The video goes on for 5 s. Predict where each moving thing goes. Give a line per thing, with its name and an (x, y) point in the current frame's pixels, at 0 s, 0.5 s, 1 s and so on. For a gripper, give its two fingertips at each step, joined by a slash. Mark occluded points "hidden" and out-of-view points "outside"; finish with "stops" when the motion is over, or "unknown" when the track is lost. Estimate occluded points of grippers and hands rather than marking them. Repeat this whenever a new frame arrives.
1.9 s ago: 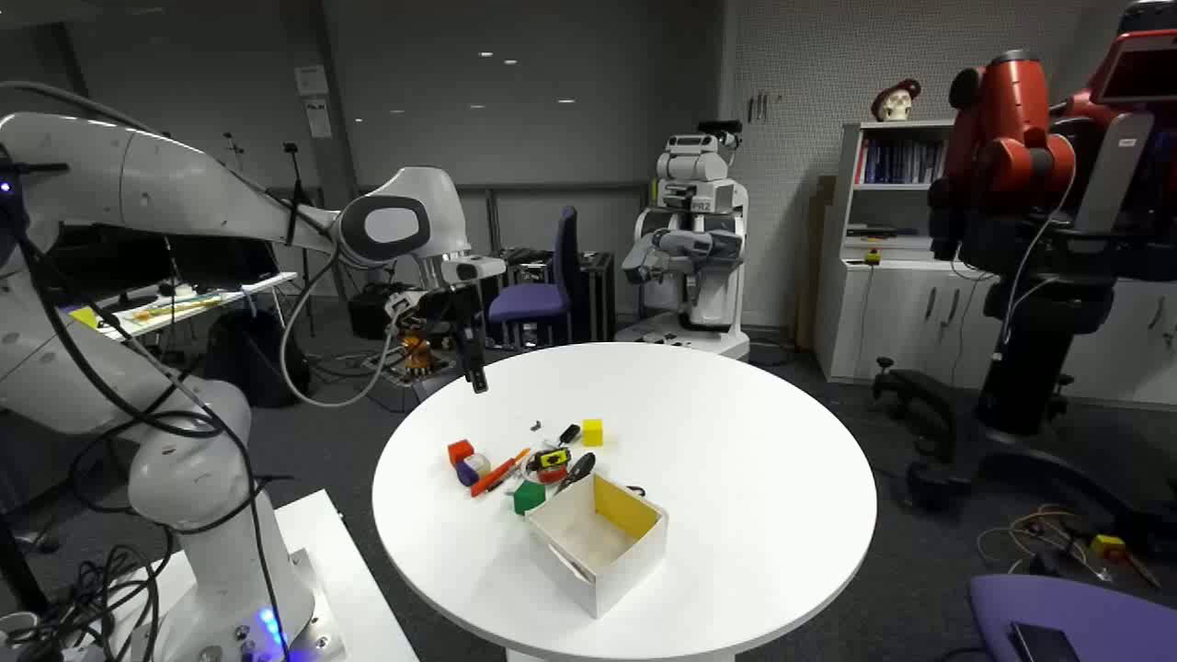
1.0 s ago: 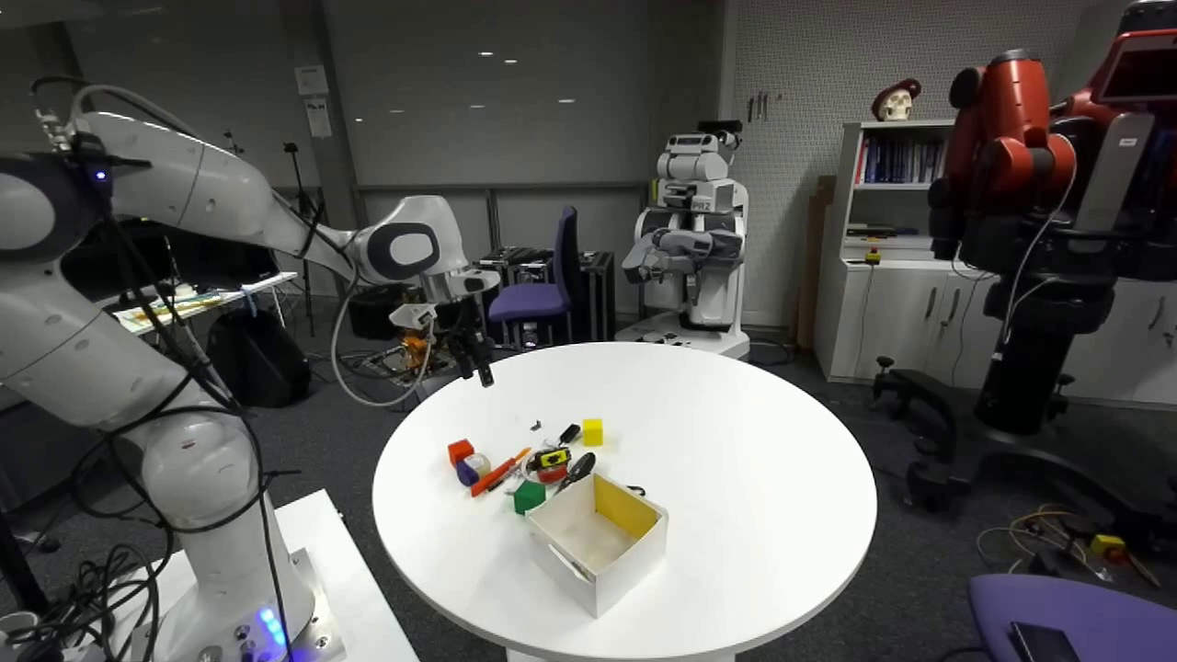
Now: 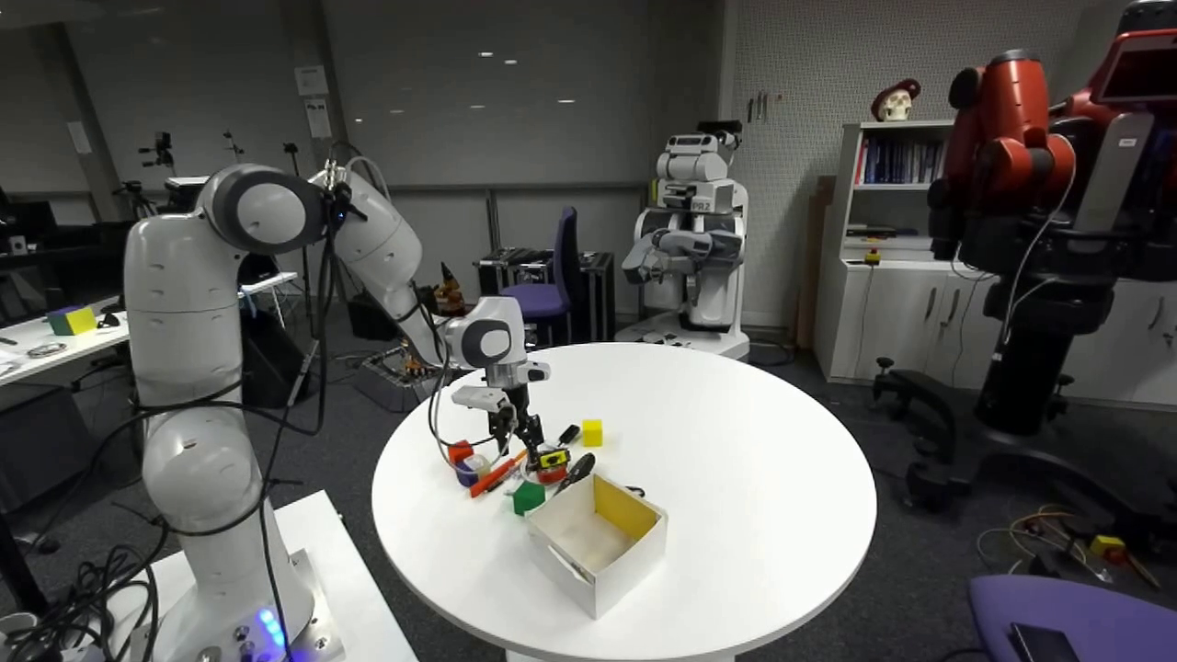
green cube: (528, 496) (528, 496) (528, 496) (528, 496) (530, 494) (533, 493) (536, 493) (540, 498) (549, 510) (553, 527) (552, 541)
gripper: (534, 463)/(507, 455) (542, 485)/(514, 476) (541, 493)/(512, 483) (541, 500)/(513, 490) (541, 503)/(523, 497) (539, 478)/(522, 472) (549, 457)/(535, 452) (547, 509)/(535, 504) (559, 518)/(547, 513) (571, 501)/(554, 495) (586, 428)/(562, 427)

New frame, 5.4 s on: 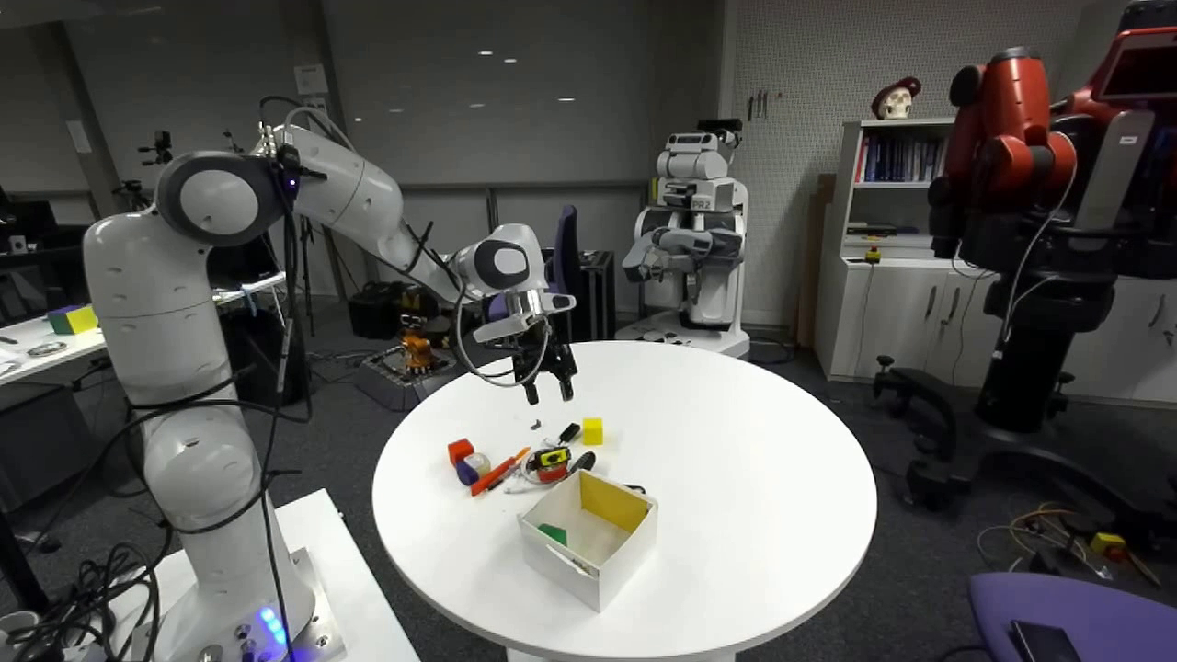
black remote control: (574, 473) (574, 473) (574, 473) (574, 473) (574, 473) (574, 473) (574, 473) (574, 473) (576, 471) (581, 466) (589, 451)
gripper: (570, 402)/(538, 405) (564, 407)/(531, 411) (573, 443)/(539, 445) (588, 457)/(554, 457) (595, 472)/(561, 472) (595, 478)/(563, 479) (593, 483)/(564, 482) (585, 490)/(560, 488) (575, 496)/(566, 495) (580, 487)/(577, 486) (594, 466)/(591, 466)

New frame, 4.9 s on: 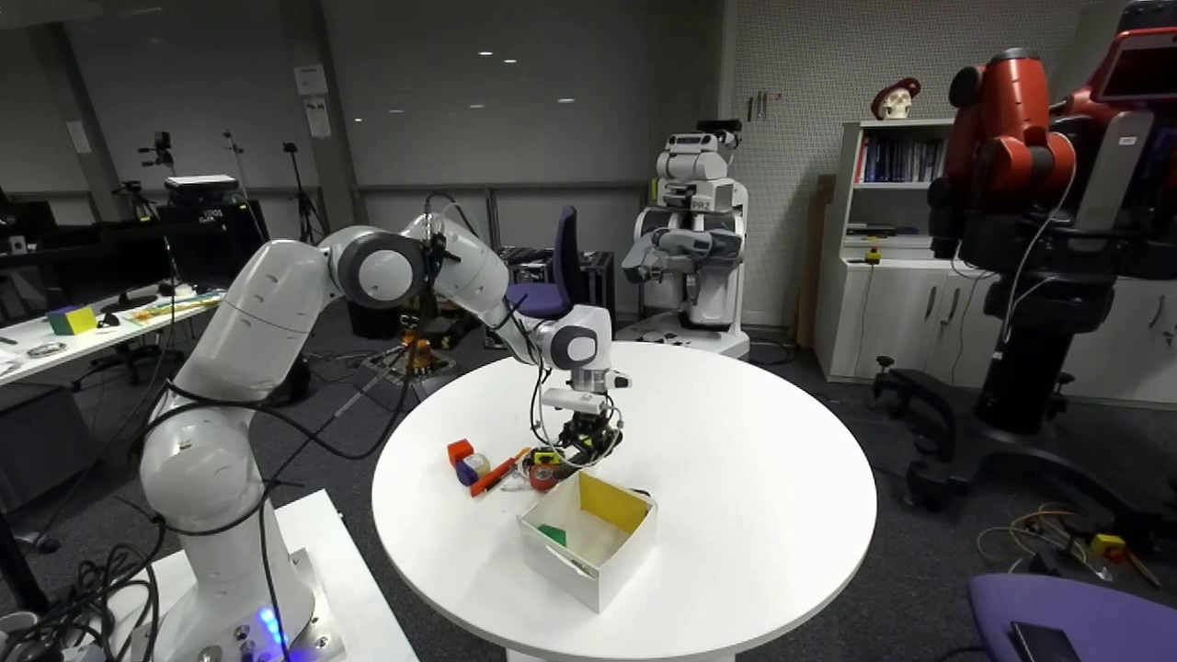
black remote control: (588, 454) (592, 433) (591, 426) (578, 478) (562, 509) (554, 529) stops
gripper: (592, 469)/(589, 469) (598, 444)/(595, 444) (597, 439)/(594, 438) (579, 496)/(576, 495) (560, 526)/(558, 524) (566, 530)/(560, 525) (587, 504)/(564, 486) (577, 432)/(552, 412) (553, 421)/(536, 405) (547, 448)/(537, 430) (551, 460)/(541, 442)

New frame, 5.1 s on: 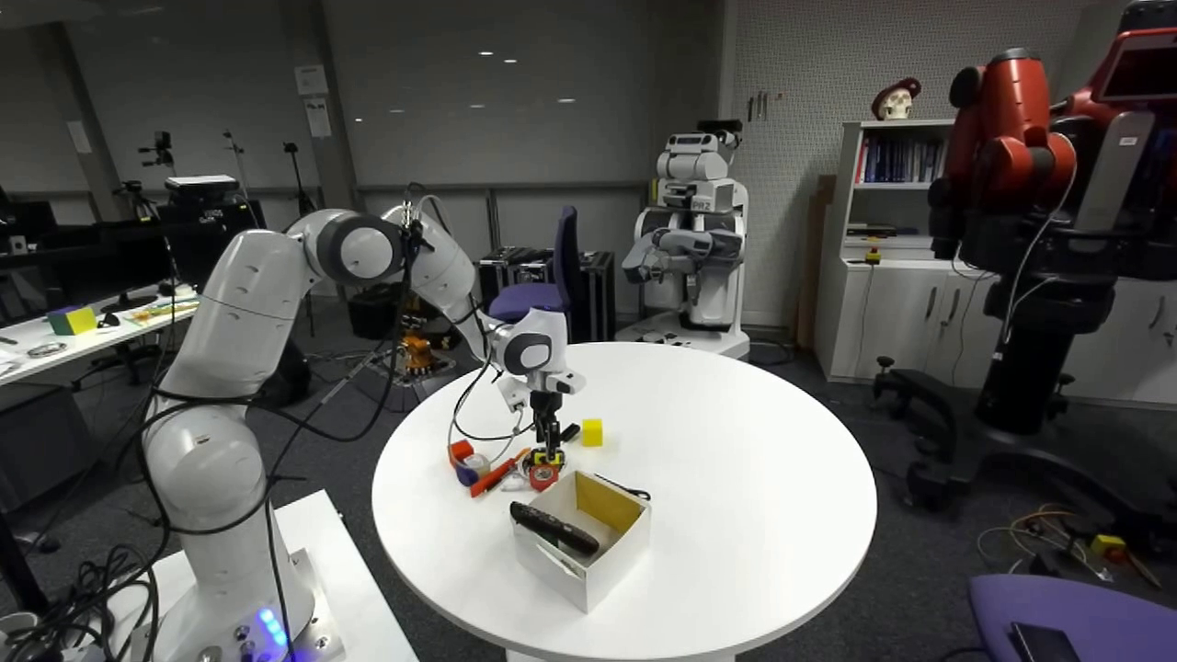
gripper: (552, 460)/(541, 443) (555, 459)/(544, 442) (560, 461)/(548, 444) (562, 461)/(553, 448) (563, 455)/(559, 450) (563, 442)/(560, 438) (563, 426)/(560, 423) (563, 416)/(559, 412) (556, 432)/(542, 420) (554, 438)/(536, 424) (559, 441)/(541, 427)

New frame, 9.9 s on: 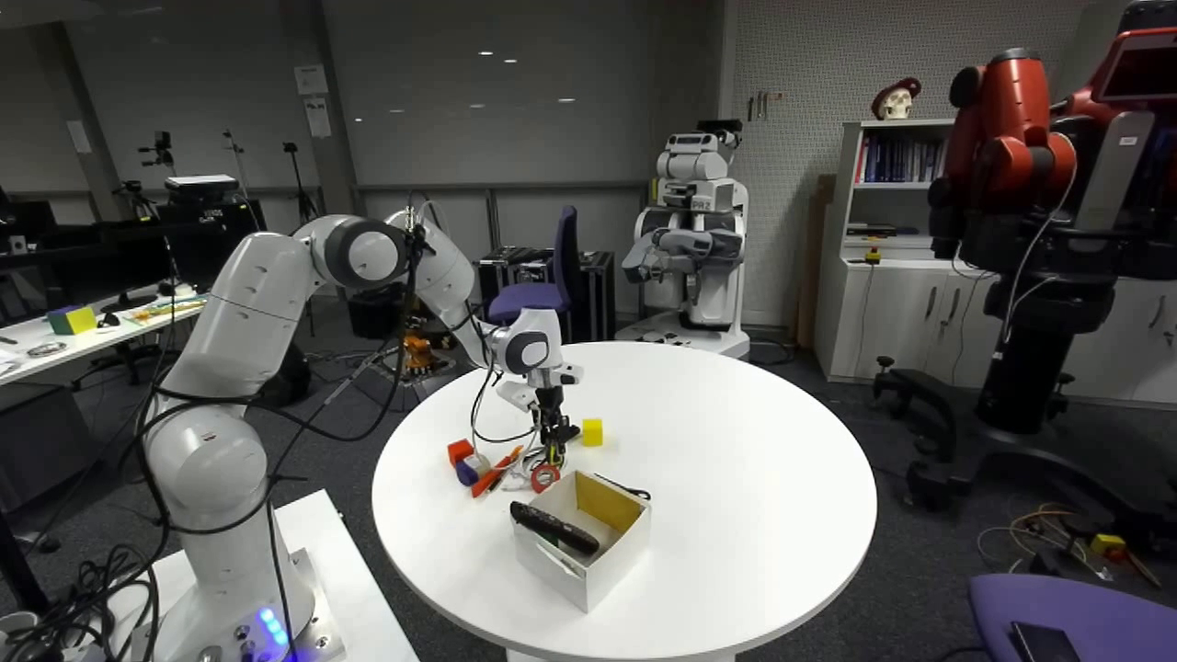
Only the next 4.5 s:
black and yellow tape measure: (554, 449) (555, 431) (565, 428) (578, 468) (590, 516) (601, 536) stops
gripper: (561, 454)/(546, 444) (567, 433)/(551, 424) (569, 419)/(554, 411) (590, 470)/(575, 461) (594, 516)/(578, 507) (598, 500)/(577, 490) (577, 439)/(560, 427) (537, 433)/(527, 413) (541, 466)/(532, 443) (536, 481)/(528, 457)

